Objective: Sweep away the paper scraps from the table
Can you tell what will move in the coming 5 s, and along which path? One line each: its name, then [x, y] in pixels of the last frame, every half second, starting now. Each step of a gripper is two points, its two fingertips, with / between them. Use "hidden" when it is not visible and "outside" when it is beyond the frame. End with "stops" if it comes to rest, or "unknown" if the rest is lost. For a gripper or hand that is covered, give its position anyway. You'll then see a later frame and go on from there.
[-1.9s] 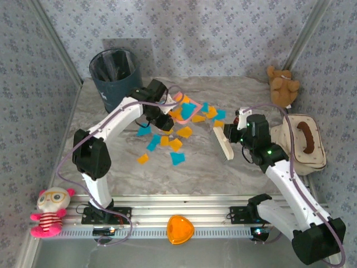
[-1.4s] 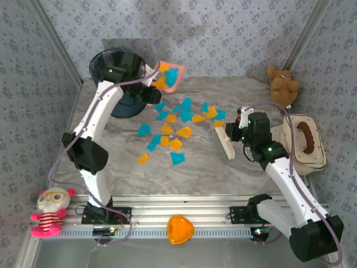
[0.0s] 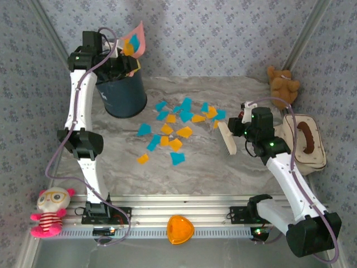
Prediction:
pink dustpan: [133, 46] [131, 46] [129, 47] [127, 47] [125, 47] [123, 46] [121, 46] [119, 43] [123, 48] [139, 72] [147, 95]
cream hand brush: [227, 138] [227, 138] [226, 138] [226, 138] [226, 139] [226, 139] [226, 139] [226, 139] [224, 135] [219, 126] [213, 109]
blue paper scrap: [134, 43] [131, 44] [127, 46] [125, 46] hidden hidden hidden hidden hidden hidden hidden
orange paper scrap: [127, 42] [124, 46] [121, 50] [119, 52] hidden hidden hidden hidden hidden hidden hidden
robot's left gripper: [136, 70]/[139, 67] [136, 68]/[139, 65] [135, 69]/[137, 65] [135, 69]/[136, 65] [135, 68]/[135, 63] [133, 64]/[133, 59] [132, 61]/[131, 57] [131, 60]/[130, 55] [129, 68]/[131, 65] [140, 97]/[143, 95] [142, 119]/[146, 119]
robot's right gripper: [231, 120]/[235, 120] [231, 120]/[235, 120] [230, 120]/[235, 120] [230, 120]/[235, 120] [230, 120]/[234, 120] [229, 121]/[234, 121] [229, 121]/[234, 121] [229, 120]/[234, 121] [230, 117]/[234, 118] [230, 109]/[233, 111] [227, 93]/[229, 95]

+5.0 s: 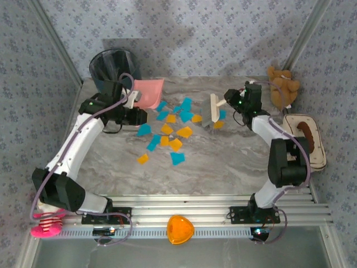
pink dustpan: [147, 95] [148, 99] [150, 99] [152, 101] [157, 104] [160, 107] [161, 107] [163, 109] [168, 114] [179, 127] [188, 138]
cream hand brush: [213, 109] [206, 102] [210, 112] [218, 120] [226, 118] [236, 109] [247, 109] [239, 114] [234, 122] [238, 124] [239, 127]
orange paper scrap: [198, 118] [198, 118] [199, 122] [207, 129] [211, 133] stops
orange paper scrap: hidden [211, 112] [213, 113] hidden hidden [224, 118] [224, 118] [223, 120] [220, 126] stops
orange paper scrap: [219, 124] [219, 124] [219, 124] [222, 128] [225, 131] [224, 131] [224, 131] [224, 132] [222, 137] stops
blue paper scrap: [205, 108] hidden hidden [214, 113] hidden [219, 120] [219, 120] [218, 122] [214, 128] stops
blue paper scrap: [220, 115] [220, 115] [220, 115] [225, 116] [228, 118] hidden [228, 117] [227, 118] [224, 124] stops
robot's left gripper: [142, 119]/[146, 119] [141, 122]/[146, 122] [143, 122]/[147, 122] [145, 123]/[150, 123] [150, 126]/[154, 126] [152, 128]/[156, 129] [152, 128]/[156, 129] [153, 130]/[157, 130] [156, 134]/[160, 135] [163, 143]/[166, 145] [171, 150]/[174, 153]
robot's right gripper: [227, 93]/[229, 96] [220, 87]/[222, 90] [222, 98]/[224, 100] [230, 105]/[233, 107] [232, 104]/[236, 106] [243, 90]/[247, 91] [244, 90]/[248, 90] [227, 97]/[231, 96] [221, 106]/[224, 104] [232, 103]/[237, 102] [234, 108]/[239, 107]

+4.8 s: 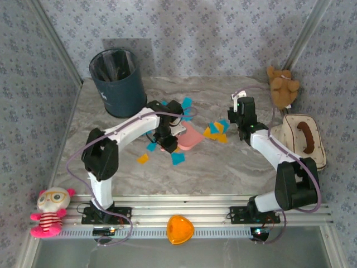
pink dustpan: [186, 136] [190, 141] [193, 145] [195, 144] [194, 143] [194, 142] [194, 142] [193, 143] [191, 145] [188, 148] [187, 153]
cream hand brush: [239, 127] [238, 127] [235, 128] [232, 128] [224, 131] [218, 134] [221, 135] [224, 137] [223, 138] [223, 138] [219, 139]
orange paper scrap: [210, 134] [210, 134] [210, 134] [210, 134] [205, 137] [200, 140] [196, 141] [194, 143] [192, 145] [188, 148] [188, 153]
orange paper scrap: [219, 127] [219, 127] [219, 127] [219, 127] [212, 130] [207, 132] [204, 135] [202, 137] [201, 138] [198, 142] [197, 147]
orange paper scrap: [222, 138] [222, 138] [222, 138] [222, 138] [217, 140] [213, 142] [212, 143] [211, 144] [210, 146] stops
blue paper scrap: [213, 128] [213, 128] [213, 128] [213, 128] [206, 132] [201, 134] [198, 135] [196, 137] [195, 138] [191, 142] [191, 147]
blue paper scrap: [223, 125] [223, 125] [223, 125] [223, 126] [213, 127] [204, 129] [199, 131] [197, 133] [195, 135] [192, 138] [192, 143]
robot's left gripper: [167, 149]/[171, 151] [174, 153]/[177, 156] [174, 153]/[177, 157] [176, 152]/[179, 156] [176, 152]/[179, 155] [176, 151]/[179, 154] [176, 150]/[179, 153] [176, 152]/[179, 155] [174, 153]/[176, 156] [170, 157]/[172, 160] [168, 162]/[170, 166]
robot's right gripper: [234, 108]/[239, 107] [233, 109]/[237, 108] [230, 110]/[234, 109] [225, 111]/[230, 110] [216, 116]/[220, 114] [208, 121]/[212, 119] [210, 121]/[214, 118] [218, 114]/[223, 113] [218, 118]/[222, 117] [217, 118]/[222, 117] [213, 120]/[217, 119]

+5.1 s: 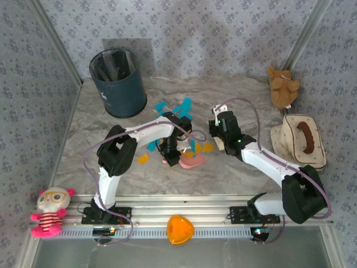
pink dustpan: [187, 154] [189, 151] [191, 150] [191, 148] [191, 147] [191, 146] [190, 141] [188, 135] [181, 118] [175, 95] [159, 73]
cream hand brush: [219, 139] [212, 139] [206, 140] [208, 140] [210, 139] [207, 141] [216, 140] [225, 139] [226, 138] [224, 140] [223, 140]
orange paper scrap: [188, 154] [189, 151] [190, 150] [189, 151] [189, 151] [189, 150] [188, 146] [185, 139] [178, 122] [171, 100] [157, 78]
orange paper scrap: [197, 147] [199, 146] [199, 147] [197, 149] [196, 148] [196, 147] [196, 142] [194, 135] [186, 115] [177, 90] [159, 69]
orange paper scrap: [208, 147] [206, 147] [202, 149] [200, 152] [199, 151] [199, 150] [199, 145] [198, 138] [191, 118] [182, 92] [165, 68]
blue paper scrap: [191, 147] [193, 145] [193, 144] [190, 147] [189, 147] [189, 146] [189, 142] [187, 135] [179, 117] [171, 94] [154, 75]
blue paper scrap: [192, 143] [194, 141] [195, 139] hidden hidden hidden hidden hidden [185, 110] [176, 86] [158, 64]
robot's left gripper: [168, 162]/[171, 166] [170, 160]/[173, 163] [172, 158]/[174, 161] [172, 157]/[175, 160] [173, 156]/[175, 159] [172, 156]/[175, 159] [173, 155]/[175, 158] [172, 147]/[175, 150] [166, 134]/[170, 136] [164, 115]/[168, 116] [153, 98]/[157, 97]
robot's right gripper: [212, 121]/[217, 120] [208, 122]/[212, 121] [202, 124]/[206, 123] [204, 124]/[209, 123] [207, 123]/[211, 122] [202, 125]/[206, 123] [211, 120]/[215, 119] [224, 121]/[229, 120] [227, 120]/[232, 120] [225, 122]/[230, 122] [225, 122]/[229, 122]

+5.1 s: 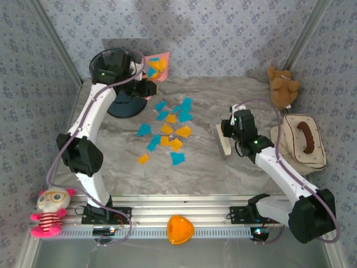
pink dustpan: [156, 69] [141, 52] [134, 49] [130, 50] [128, 50] [125, 49] [123, 49] [120, 46] [121, 45] [122, 53] [121, 67]
cream hand brush: [223, 140] [223, 140] [223, 141] [222, 142] [222, 142] [222, 142] [222, 142] [221, 141] [213, 137] [193, 133] [175, 134]
orange paper scrap: [154, 74] [139, 56] [132, 53] [126, 56] hidden hidden hidden hidden hidden hidden hidden
orange paper scrap: [156, 65] [138, 50] [131, 50] [125, 54] hidden hidden hidden hidden hidden hidden hidden
orange paper scrap: [161, 64] [143, 48] [133, 47] [126, 52] hidden hidden hidden hidden hidden hidden hidden
blue paper scrap: [151, 71] [134, 59] [128, 57] hidden hidden hidden hidden hidden hidden hidden hidden
blue paper scrap: [155, 60] [136, 45] [127, 46] [122, 52] [122, 52] [122, 52] hidden hidden hidden hidden hidden
robot's left gripper: [153, 93]/[156, 92] [144, 78]/[147, 75] [142, 72]/[143, 68] [140, 70]/[140, 66] [139, 67]/[139, 63] [138, 64]/[137, 60] [136, 62]/[133, 57] [135, 60]/[132, 56] [135, 63]/[134, 58] [133, 78]/[135, 75] [128, 95]/[132, 93]
robot's right gripper: [225, 122]/[229, 122] [225, 122]/[229, 122] [224, 122]/[229, 122] [223, 123]/[228, 123] [223, 123]/[228, 123] [223, 123]/[228, 123] [223, 123]/[228, 123] [223, 123]/[227, 123] [217, 119]/[222, 119] [200, 114]/[204, 115] [185, 117]/[188, 118]

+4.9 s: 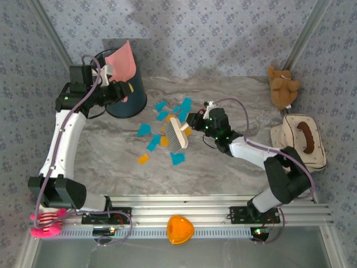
pink dustpan: [121, 65] [121, 76] [121, 76] [127, 79] [139, 87] [160, 98] [176, 122] [178, 135] [181, 147] [184, 160] [186, 159]
cream hand brush: [176, 134] [171, 135] [175, 137] [189, 137] [208, 135] [215, 132] [226, 132] [227, 137] [228, 142] [229, 147] [221, 146]
orange paper scrap: [184, 132] [184, 132] [185, 132] [195, 130] [212, 128] [218, 128] stops
orange paper scrap: [167, 129] hidden [168, 126] [182, 125] [204, 124] hidden [212, 126] stops
orange paper scrap: [165, 141] [165, 141] [165, 141] [178, 140] [199, 138] [206, 138] [207, 137] [207, 137] [207, 136] [208, 136] [204, 136]
orange paper scrap: hidden [175, 145] hidden hidden [209, 146] [216, 146] [215, 145] [215, 145] [215, 145] [215, 145] [208, 145]
blue paper scrap: [177, 158] [177, 158] [178, 158] [190, 158] [208, 157] [215, 157] [215, 157] [215, 157] [215, 157] [215, 157] [210, 159]
robot's left gripper: [129, 92]/[132, 90] [126, 103]/[130, 101] [126, 104]/[130, 102] [131, 106]/[135, 104] [139, 112]/[143, 111] [151, 122]/[155, 122] [157, 139]/[161, 141] [161, 158]/[164, 161] [163, 165]/[165, 169] stops
robot's right gripper: [188, 116]/[191, 117] [182, 117]/[185, 118] [186, 119]/[189, 120] [201, 120]/[204, 121] [219, 118]/[223, 119] [225, 115]/[228, 116] [235, 116]/[239, 117] [241, 127]/[246, 127] [237, 131]/[241, 131] [231, 130]/[236, 130] [223, 128]/[228, 128]

